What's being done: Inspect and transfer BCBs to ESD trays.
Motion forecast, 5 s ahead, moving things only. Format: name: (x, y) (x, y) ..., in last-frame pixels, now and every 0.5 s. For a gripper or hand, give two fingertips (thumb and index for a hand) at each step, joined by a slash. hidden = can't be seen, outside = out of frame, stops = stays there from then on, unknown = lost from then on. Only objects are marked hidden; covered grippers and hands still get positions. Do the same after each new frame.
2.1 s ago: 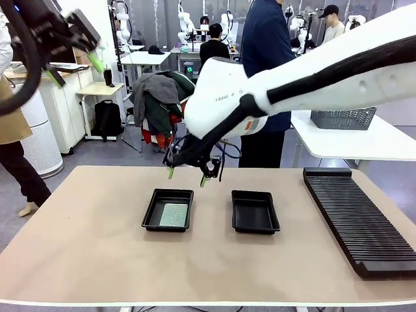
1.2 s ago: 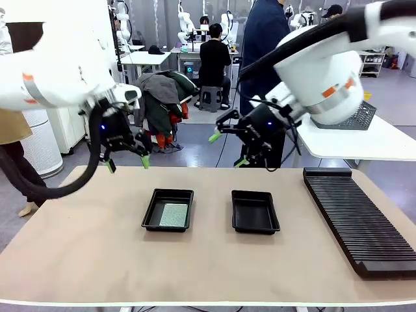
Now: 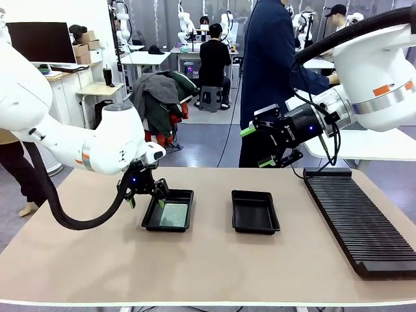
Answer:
black plastic tray: (168, 209) (168, 209) (168, 209) (168, 209) (168, 209) (168, 209) (167, 209) (166, 210) (166, 210) (159, 202) (132, 196)
green circuit board: (174, 215) (174, 215) (174, 215) (174, 215) (174, 215) (173, 215) (172, 215) (172, 215) (172, 215) (164, 208) (137, 203)
green circuit board: hidden hidden hidden hidden hidden (342, 146) (354, 192) (353, 200) stops
hand on the left: (341, 77)/(346, 81) (341, 77)/(346, 81) (340, 74)/(345, 77) (314, 80)/(316, 86) (279, 102)/(276, 114) (245, 126)/(242, 139) (229, 130)/(226, 140) (226, 131)/(223, 139) (231, 136)/(229, 145) (253, 134)/(252, 143) (285, 110)/(283, 119)
hand on the right: outside outside outside (311, 76)/(313, 84) (301, 96)/(300, 103) (342, 133)/(346, 139) (356, 180)/(363, 185) (353, 185)/(365, 192) (305, 129)/(309, 138) outside outside
robot's left gripper: (161, 206)/(135, 206) (162, 208)/(136, 208) (162, 208)/(136, 208) (159, 209)/(139, 209) (155, 210)/(141, 210) (152, 210)/(148, 210) (151, 210)/(150, 210) (151, 210)/(150, 210) (150, 210)/(150, 210) (144, 201)/(144, 201) (115, 194)/(114, 194)

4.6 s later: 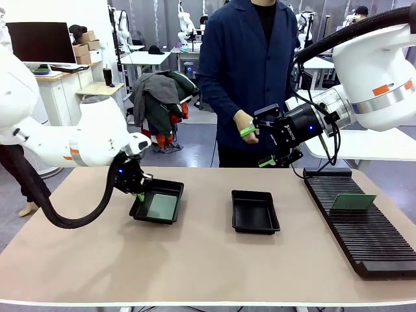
black plastic tray: (157, 200) (125, 194) (94, 198) (79, 207) (79, 211) stops
green circuit board: (162, 207) (131, 201) (100, 205) (86, 214) stops
hand on the left: (258, 133)/(257, 142) (291, 104)/(290, 113) outside outside outside outside (340, 64)/(344, 69) (340, 64)/(344, 69) (328, 76)/(328, 82) (320, 81)/(320, 86) (325, 79)/(325, 83)
hand on the right: outside outside (332, 89)/(337, 93) outside outside (340, 81)/(344, 84) (332, 60)/(337, 61) (330, 64)/(335, 66) (327, 72)/(333, 70) stops
robot's left gripper: (140, 199)/(140, 199) (108, 195)/(108, 195) (79, 200)/(79, 200) (64, 209)/(63, 209) (65, 212)/(64, 213) (65, 213)/(64, 213) (66, 212)/(62, 213) (69, 209)/(54, 212) (64, 198)/(43, 199) (58, 182)/(35, 181) (57, 173)/(34, 173)

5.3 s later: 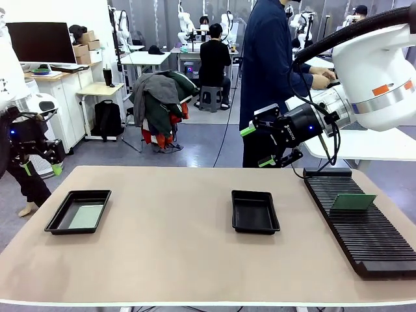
hand on the left: (329, 80)/(328, 84) (336, 75)/(338, 80) (341, 73)/(344, 78) (340, 72)/(344, 77) (341, 72)/(345, 76) (342, 73)/(345, 78) (342, 74)/(345, 80) (342, 74)/(345, 79) (340, 73)/(344, 76) (339, 73)/(343, 76) (322, 69)/(326, 74)
hand on the right: (330, 77)/(336, 78) (330, 71)/(336, 73) (329, 69)/(335, 71) (328, 69)/(334, 71) (327, 68)/(333, 70) outside outside outside (313, 73)/(318, 75) (313, 73)/(318, 75) (311, 69)/(318, 67)
robot's right gripper: (258, 163)/(241, 135) (258, 163)/(241, 135) (258, 163)/(241, 135) (259, 162)/(242, 134) (323, 131)/(304, 115) (397, 101)/(400, 107) (409, 86)/outside (411, 95)/outside (415, 94)/outside (415, 94)/outside (406, 109)/outside

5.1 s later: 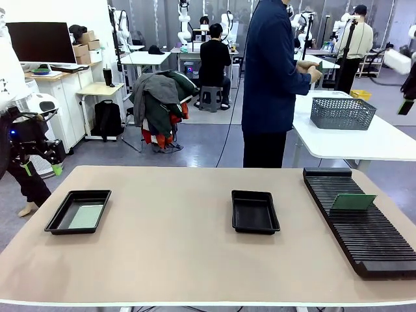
hand on the left: (317, 68)/(322, 74) (307, 77)/(309, 81) (306, 76)/(309, 80) (307, 74)/(309, 80) (301, 83)/(301, 88) (270, 130)/(267, 136) (269, 142)/(266, 149) (274, 142)/(270, 149) (276, 139)/(272, 146) (276, 138)/(273, 145) (279, 137)/(276, 144)
hand on the right: (310, 68)/(318, 65) (321, 96)/(326, 99) (322, 97)/(328, 99) (305, 83)/(310, 85) outside outside outside outside outside outside outside
robot's right gripper: (402, 115)/outside (379, 150)/(394, 171) (359, 173)/(371, 194) (354, 183)/(365, 203) (353, 186)/(363, 206) (352, 187)/(363, 207) (352, 188)/(361, 206) (354, 192)/(361, 206) (355, 196)/(359, 205) (357, 199)/(359, 203) (358, 201)/(358, 202)

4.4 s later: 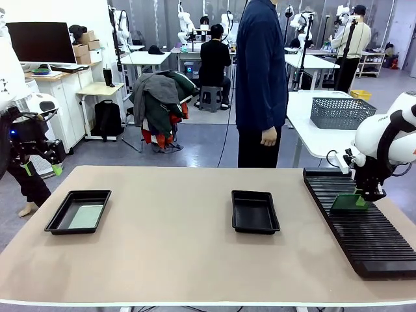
green circuit board: (353, 202) (353, 202) (352, 202) (353, 201) (370, 180) (396, 145) (410, 123) (411, 121) (411, 120) (397, 126) (361, 142)
hand on the left: (276, 138)/(273, 145) (278, 137)/(275, 144) (281, 136)/(278, 143) (283, 135)/(280, 142) (283, 135)/(281, 142) (283, 136)/(280, 143) (284, 138)/(280, 145) (284, 141)/(281, 148) (285, 144)/(281, 151) (284, 146)/(280, 153) (282, 147)/(279, 154)
robot's right gripper: (357, 199)/(359, 203) (358, 201)/(358, 202) (358, 201)/(359, 201) (358, 201)/(358, 201) (371, 181)/(372, 181) (410, 141)/(410, 142) outside outside outside (410, 124)/(411, 124) (366, 144)/(365, 144)

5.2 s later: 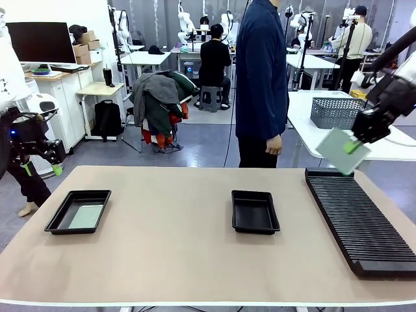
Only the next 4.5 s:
green circuit board: (343, 151) (296, 172) (258, 188) (251, 199) (251, 206) (251, 208) stops
robot's right gripper: (344, 153)/(344, 153) (296, 175)/(295, 174) (259, 190)/(259, 189) (251, 201)/(251, 200) (252, 208)/(252, 208) (251, 210)/(250, 209) (251, 210)/(251, 209) (251, 210)/(251, 209) (253, 212)/(250, 209) (256, 212)/(249, 206)

